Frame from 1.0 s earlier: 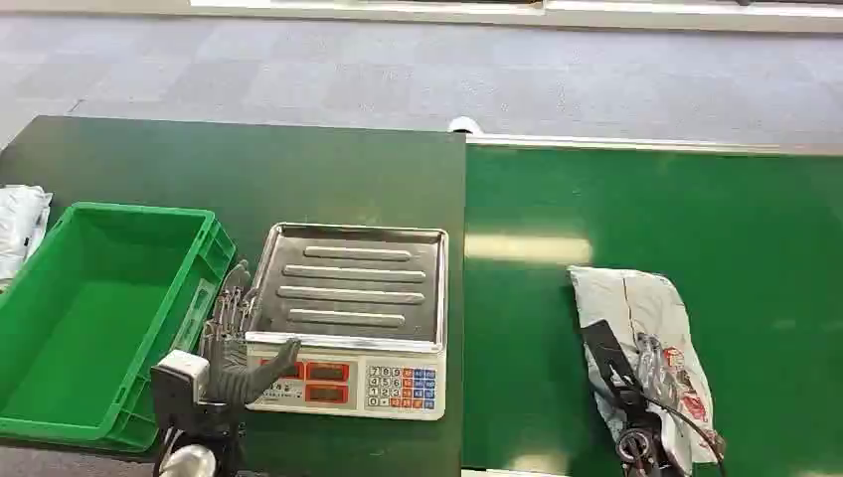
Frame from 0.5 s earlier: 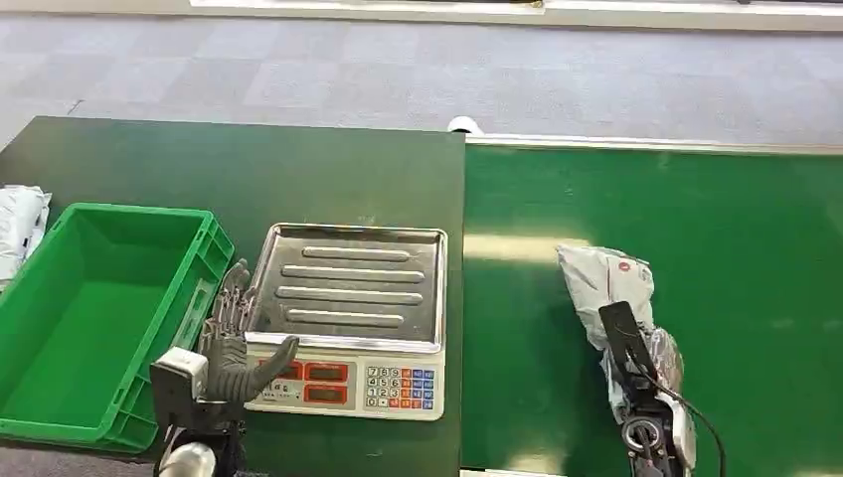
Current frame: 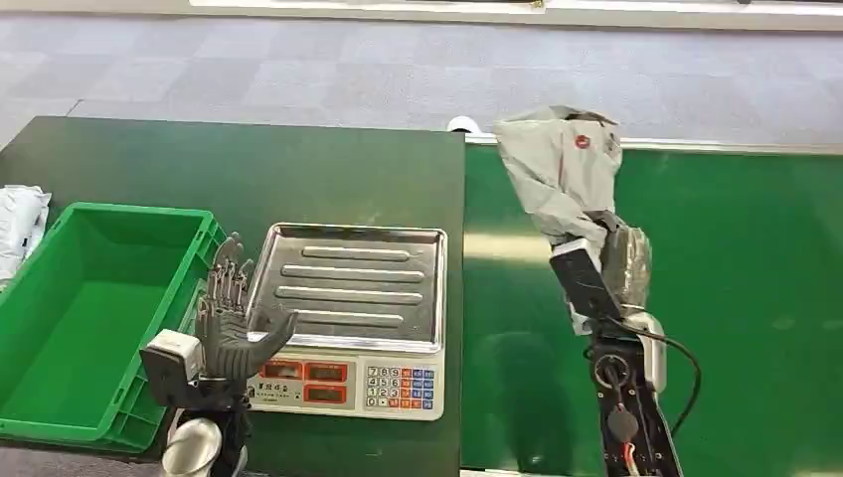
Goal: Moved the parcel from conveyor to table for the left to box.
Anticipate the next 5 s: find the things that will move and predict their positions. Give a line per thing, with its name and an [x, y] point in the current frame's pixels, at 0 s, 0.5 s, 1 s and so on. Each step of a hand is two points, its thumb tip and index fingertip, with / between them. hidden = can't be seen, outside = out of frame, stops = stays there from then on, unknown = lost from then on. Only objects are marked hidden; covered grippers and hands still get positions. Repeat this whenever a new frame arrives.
white plastic parcel with red print: [569, 211] [397, 209] [352, 238] [339, 275] [331, 298] [333, 298] [337, 299] [336, 302] [338, 309] [341, 313] [307, 307]
left robot hand: [292, 315]/[237, 236] [263, 280]/[192, 206] [218, 269]/[129, 203] [170, 265]/[61, 206] [147, 263]/[27, 207] [207, 273]/[113, 200] [299, 298]/[248, 207] [334, 324]/[304, 245] [352, 336]/[340, 281] [351, 338]/[330, 291] [313, 337]/[285, 282]
right robot hand: [576, 246]/[593, 213] [418, 247]/[424, 208] [366, 264]/[362, 220] [340, 285]/[327, 237] [328, 296]/[311, 243] [375, 293]/[372, 220] [453, 296]/[473, 192] [480, 309]/[523, 192] [491, 324]/[550, 197] [498, 329]/[562, 198] [502, 333]/[568, 203]

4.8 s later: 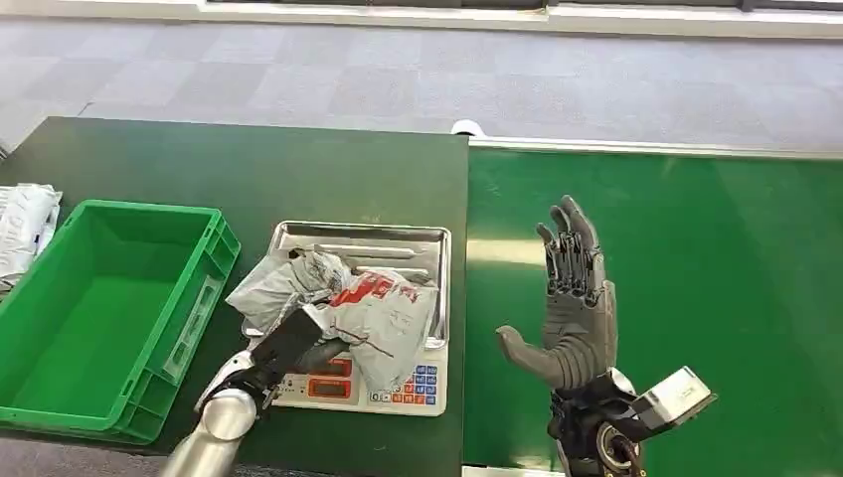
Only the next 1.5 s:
white plastic parcel with red print: [337, 315] [262, 296] [187, 276] [112, 257]
left robot hand: [345, 344]/[317, 287] [264, 328]/[236, 274] [184, 311]/[154, 260] [103, 295]/[72, 246]
right robot hand: [501, 331]/[566, 198] [505, 337]/[570, 210] [509, 343]/[574, 222] [514, 349]/[578, 235]

